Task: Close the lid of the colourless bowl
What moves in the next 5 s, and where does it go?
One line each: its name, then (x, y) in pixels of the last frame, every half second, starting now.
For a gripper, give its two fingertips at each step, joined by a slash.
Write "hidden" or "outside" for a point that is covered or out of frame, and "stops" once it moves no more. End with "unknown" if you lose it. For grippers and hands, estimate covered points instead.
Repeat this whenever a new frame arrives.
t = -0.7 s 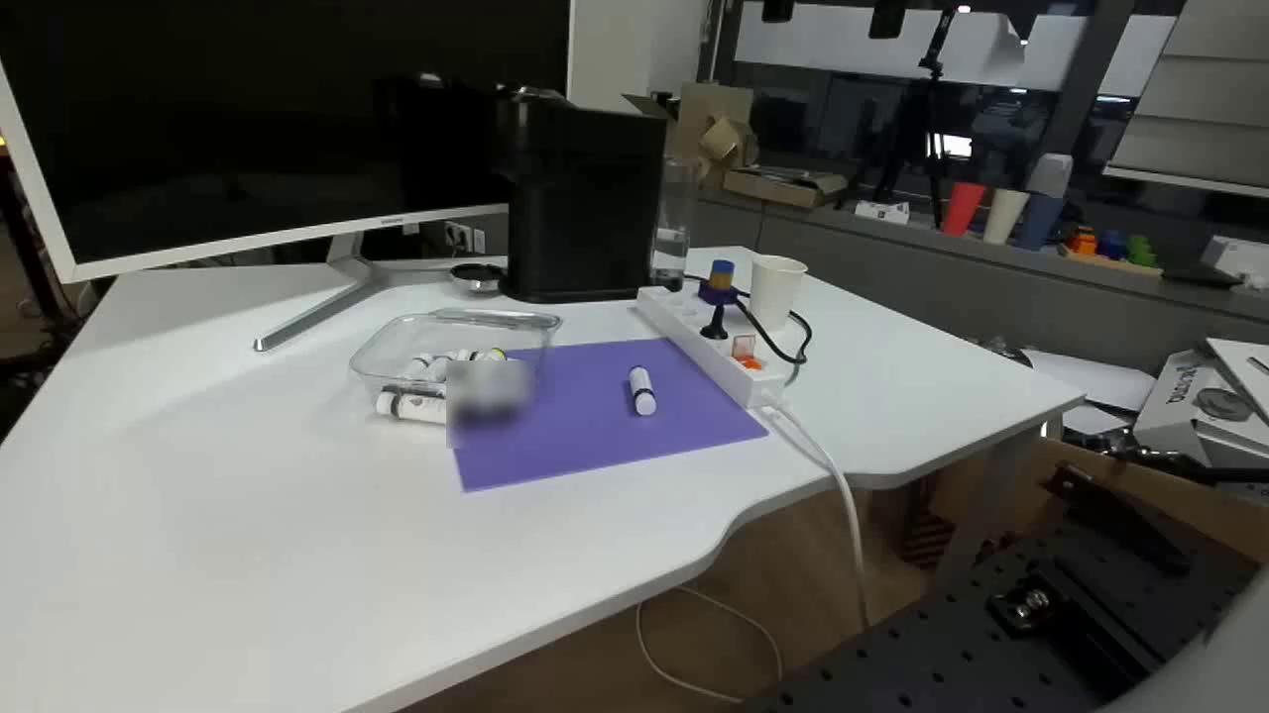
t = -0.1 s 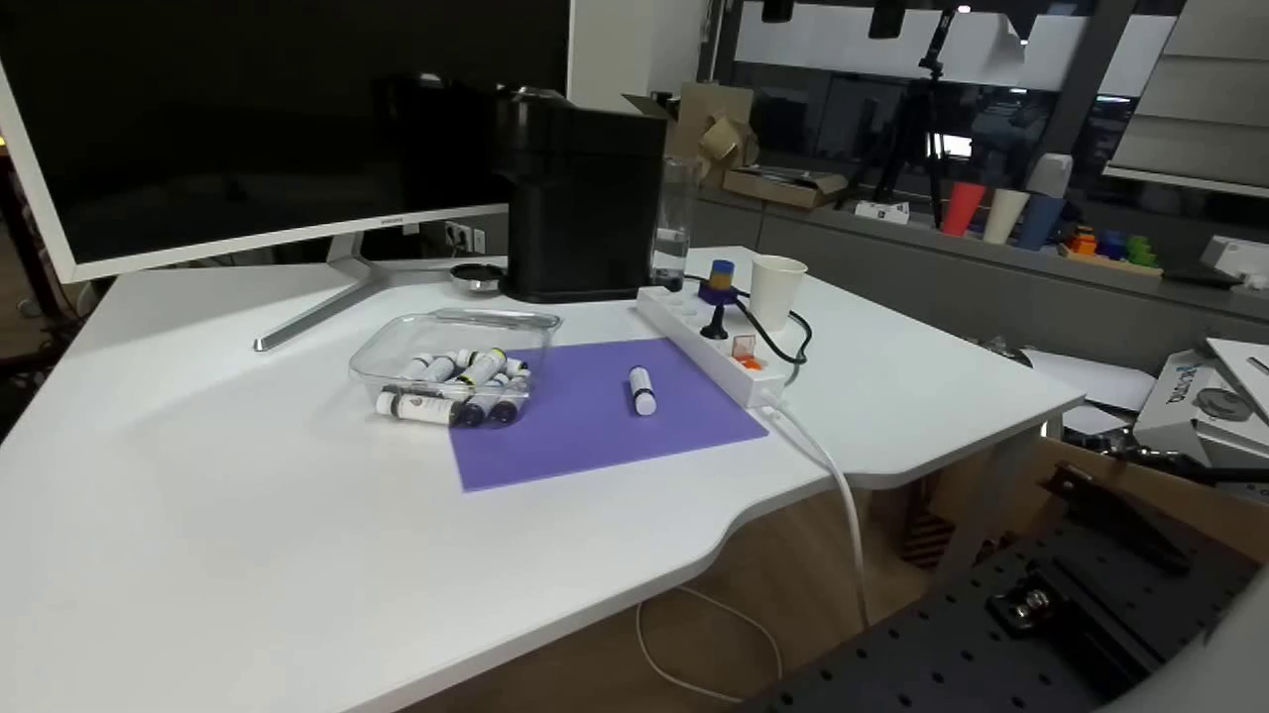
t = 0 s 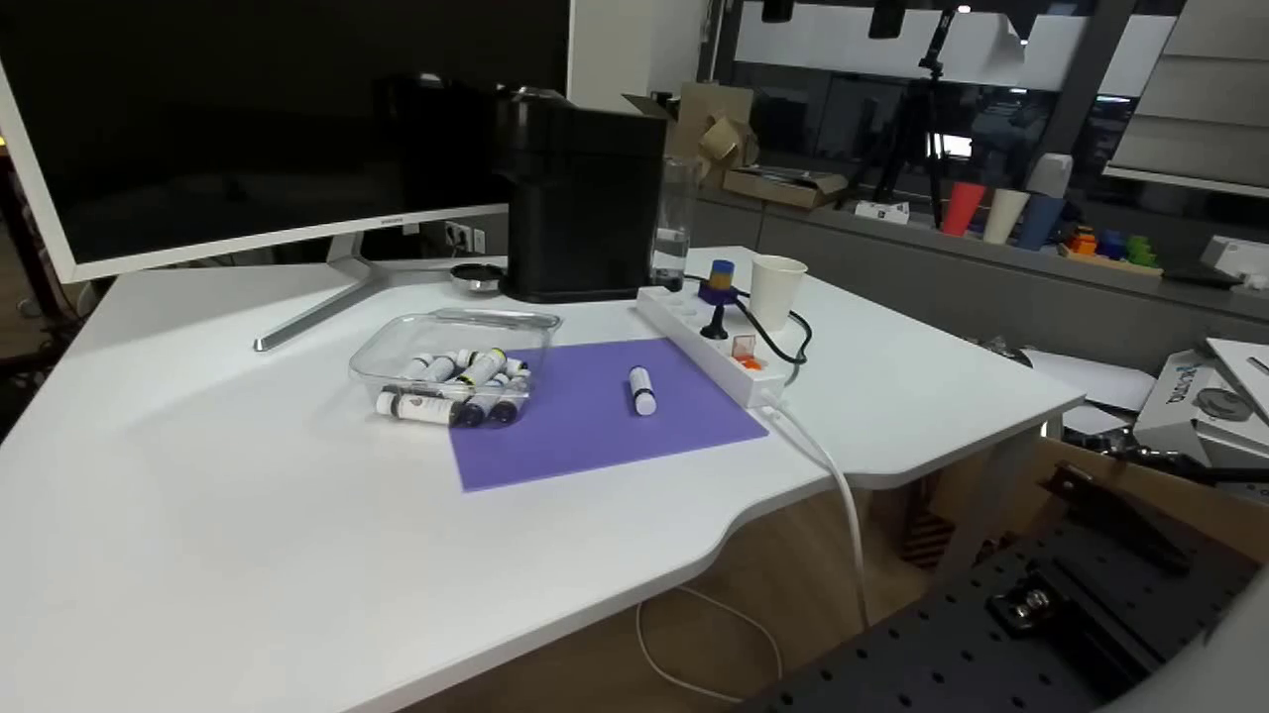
black robot gripper: (775, 20)/(884, 36) (733, 17)/(832, 49) (680, 29)/(764, 81) (619, 74)/(699, 131) (568, 123)/(650, 176) (569, 179)/(646, 229) (540, 248)/(608, 300) (509, 277)/(572, 324) (496, 287)/(558, 331) (492, 289)/(552, 336) (487, 272)/(541, 324)

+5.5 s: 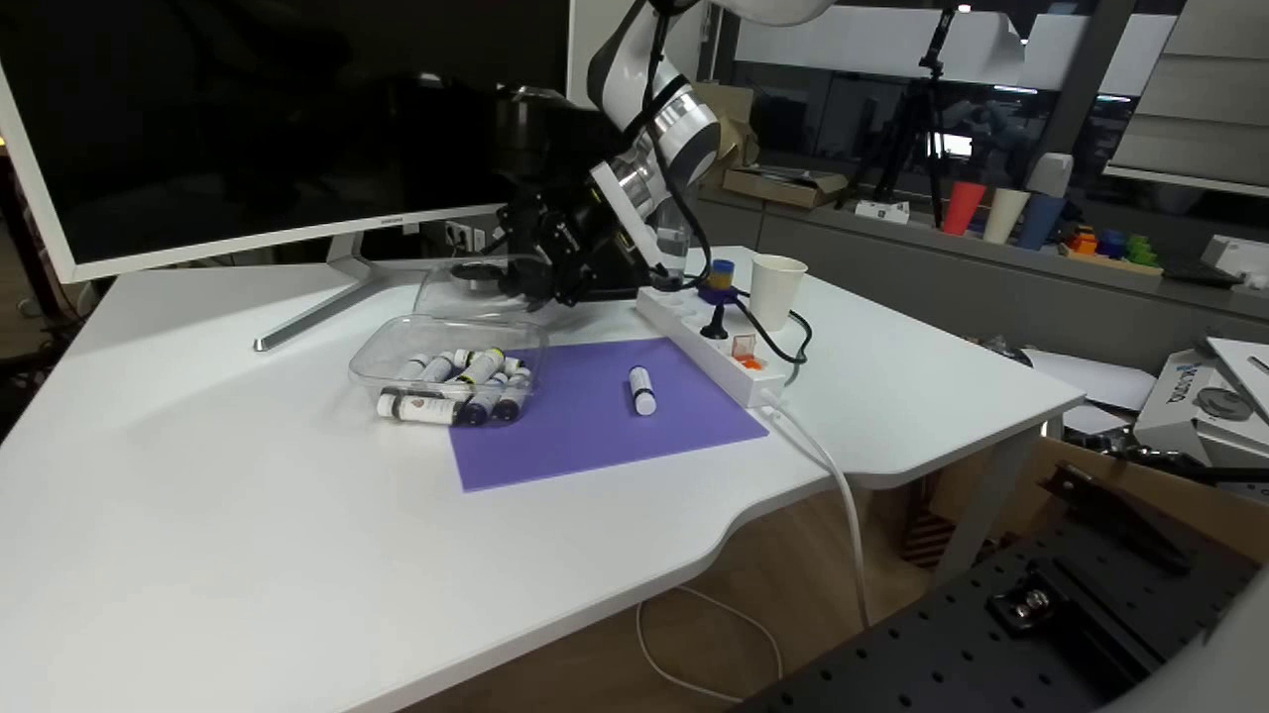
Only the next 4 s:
clear plastic lid: (482, 289) (477, 274) (472, 259) (466, 253) (464, 252) (462, 279) (450, 343) stops
black robot gripper: (482, 252)/(529, 309) (477, 233)/(533, 290) (472, 214)/(537, 271) (469, 210)/(533, 254) (473, 211)/(540, 239) (477, 213)/(540, 233) (469, 232)/(530, 249) (457, 245)/(533, 256) (454, 244)/(539, 252)

